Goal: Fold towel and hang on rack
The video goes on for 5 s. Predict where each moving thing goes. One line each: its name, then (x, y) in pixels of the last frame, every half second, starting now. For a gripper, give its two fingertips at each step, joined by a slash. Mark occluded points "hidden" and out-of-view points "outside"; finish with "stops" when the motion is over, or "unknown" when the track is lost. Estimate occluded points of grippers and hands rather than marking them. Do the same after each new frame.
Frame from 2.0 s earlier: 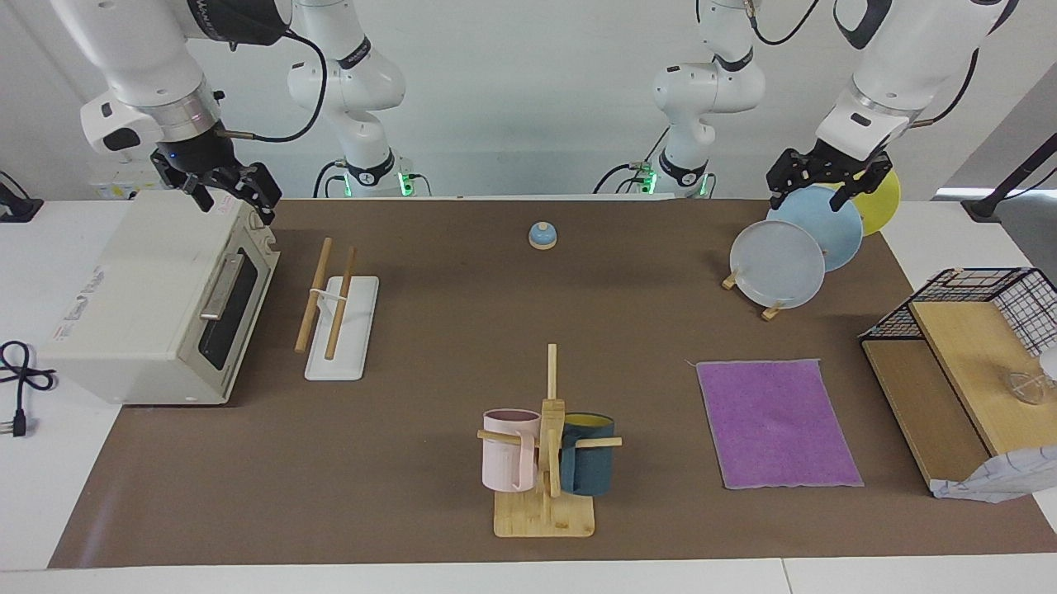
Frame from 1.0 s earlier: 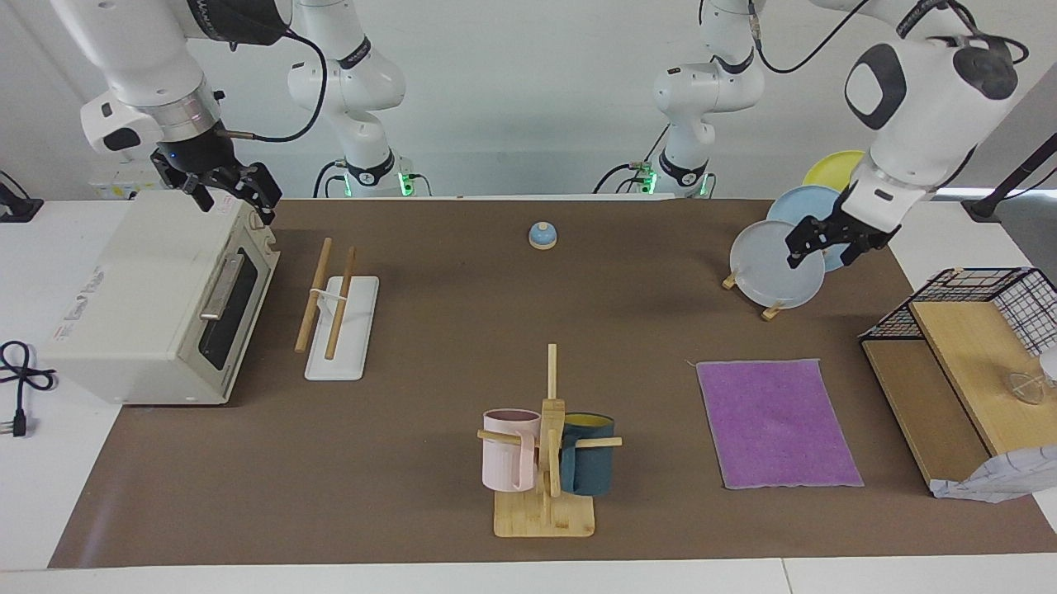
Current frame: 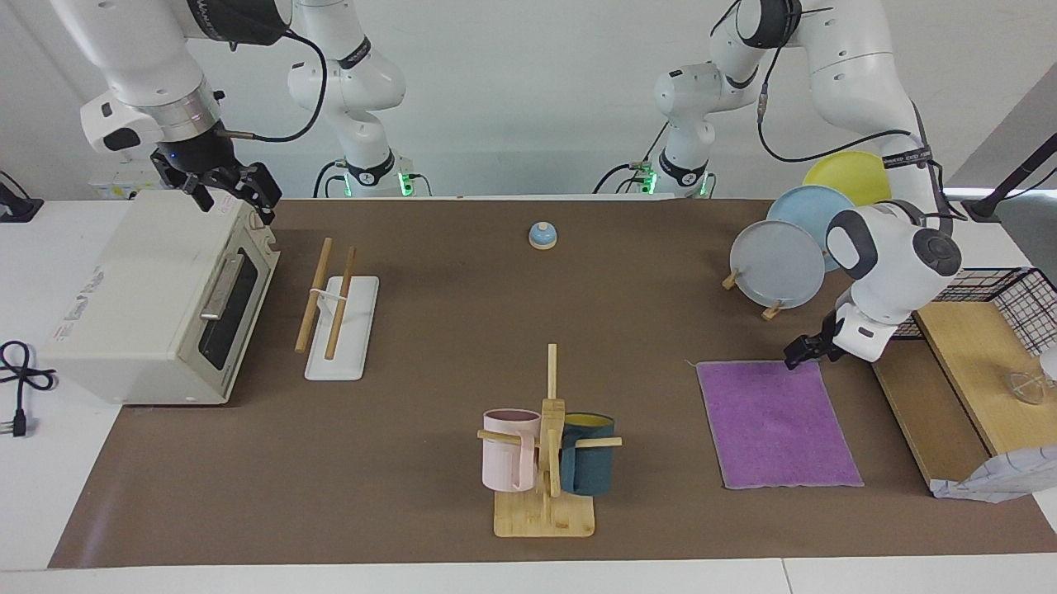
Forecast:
purple and grey towel: (778, 422) (778, 422) (778, 422) (778, 422) (778, 422) (778, 422) (781, 424) (757, 422) (738, 413) stops
robot's left gripper: (791, 367)/(830, 360) (792, 365)/(823, 357) (793, 368)/(820, 360) (798, 370)/(821, 364) (802, 371)/(815, 367) (811, 370)/(811, 369) (828, 366)/(829, 366) (751, 358)/(752, 358) (692, 355)/(693, 355) (702, 349)/(738, 351) (734, 359)/(774, 362)

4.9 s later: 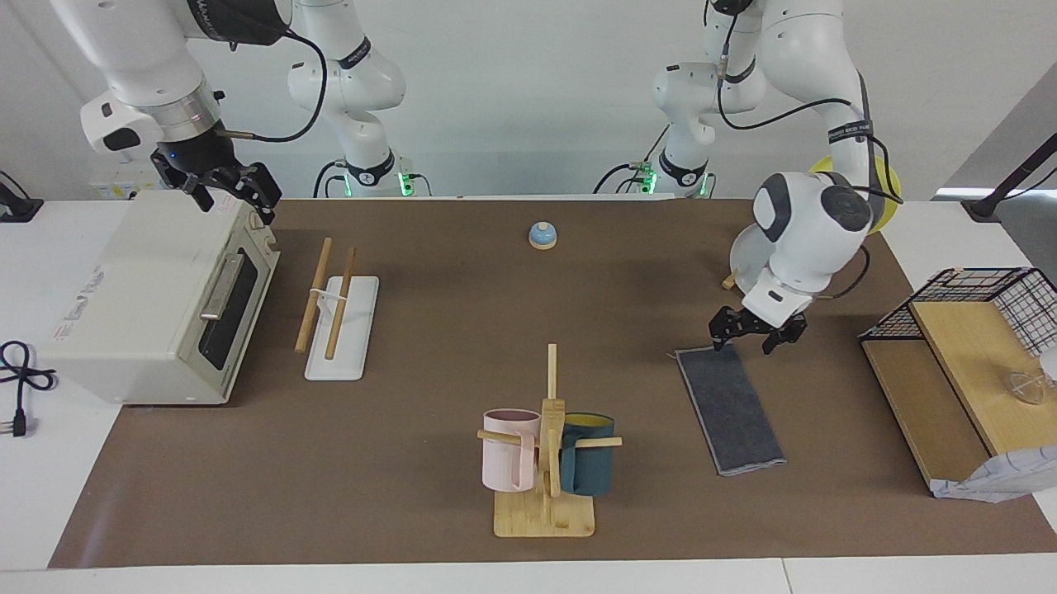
purple and grey towel: (732, 409) (732, 409) (732, 409) (732, 409) (732, 409) (732, 409) (735, 409) (720, 367) (685, 328) (622, 283) (562, 246)
robot's left gripper: (734, 353)/(776, 357) (723, 374)/(761, 377) (726, 384)/(764, 387) (721, 382)/(757, 386) (724, 382)/(748, 385) (728, 382)/(733, 382) (735, 381)/(738, 382) (735, 357)/(737, 355) (687, 314)/(688, 312) (636, 265)/(636, 261) (580, 230)/(579, 227)
robot's right gripper: (210, 207)/(267, 219) (210, 207)/(267, 219) (212, 206)/(269, 218) (219, 206)/(275, 218) (217, 206)/(274, 218) (221, 203)/(277, 215) (271, 219)/(323, 223) (336, 216)/(368, 227) (369, 192)/(396, 209) (378, 197)/(400, 214) (459, 194)/(469, 214)

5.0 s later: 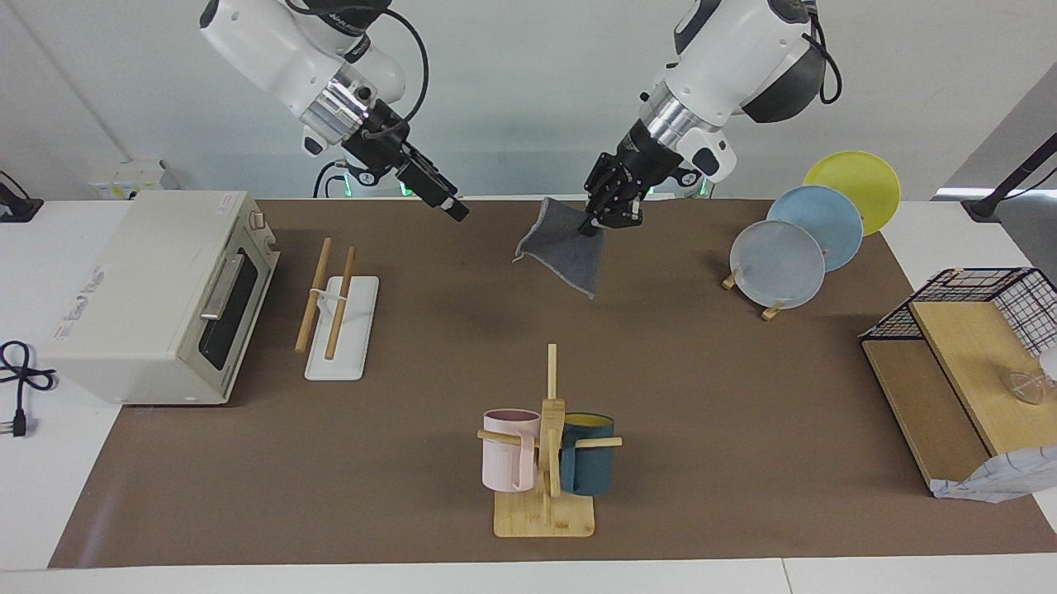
purple and grey towel: (561, 246) (532, 246) (530, 244) (530, 244) (531, 245) (529, 252) (462, 274) (396, 294) (347, 293) (332, 290) (325, 289)
robot's left gripper: (579, 230)/(578, 227) (552, 230)/(550, 227) (549, 228)/(547, 225) (549, 229)/(547, 225) (546, 228)/(544, 224) (544, 231)/(537, 217) (559, 240)/(538, 199) (622, 271)/(610, 234) (698, 283)/(708, 258) (735, 270)/(776, 256) (767, 244)/(822, 237)
robot's right gripper: (460, 194)/(470, 214) (483, 195)/(492, 219) (497, 224)/(504, 252) (508, 233)/(515, 256) (515, 245)/(516, 246) (514, 245)/(515, 246) (468, 252)/(469, 253) (371, 268)/(372, 268) (317, 271)/(318, 271) (286, 275)/(287, 275) (279, 275)/(280, 275)

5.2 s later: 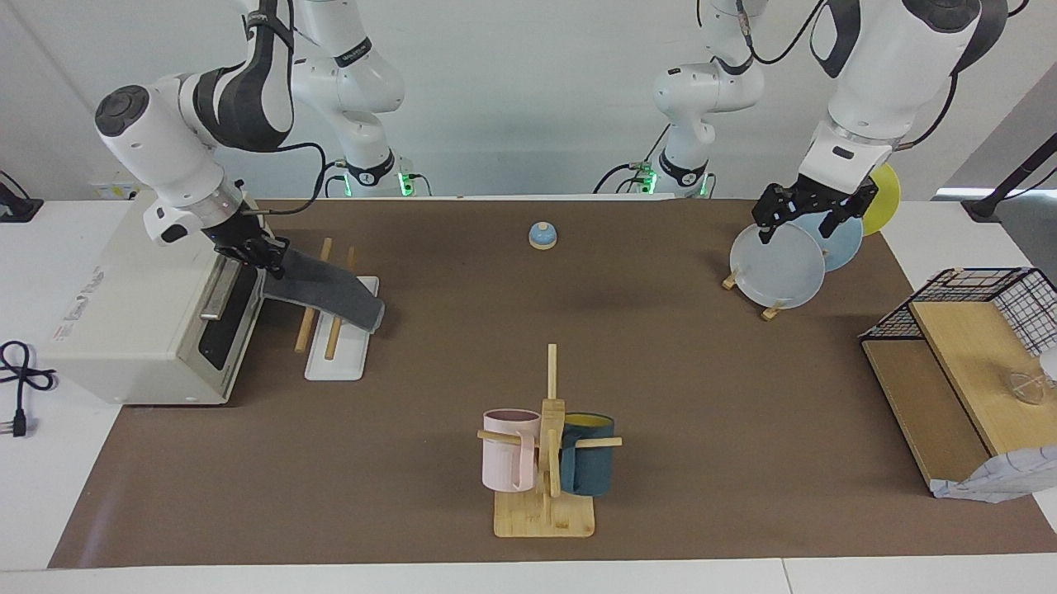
robot's right gripper: (279, 274)/(280, 274) (278, 272)/(279, 272) (240, 267)/(269, 267) (216, 234)/(271, 233) (222, 214)/(283, 213) (217, 211)/(279, 211) (218, 206)/(280, 206) (227, 205)/(289, 204) (220, 208)/(282, 208) stops

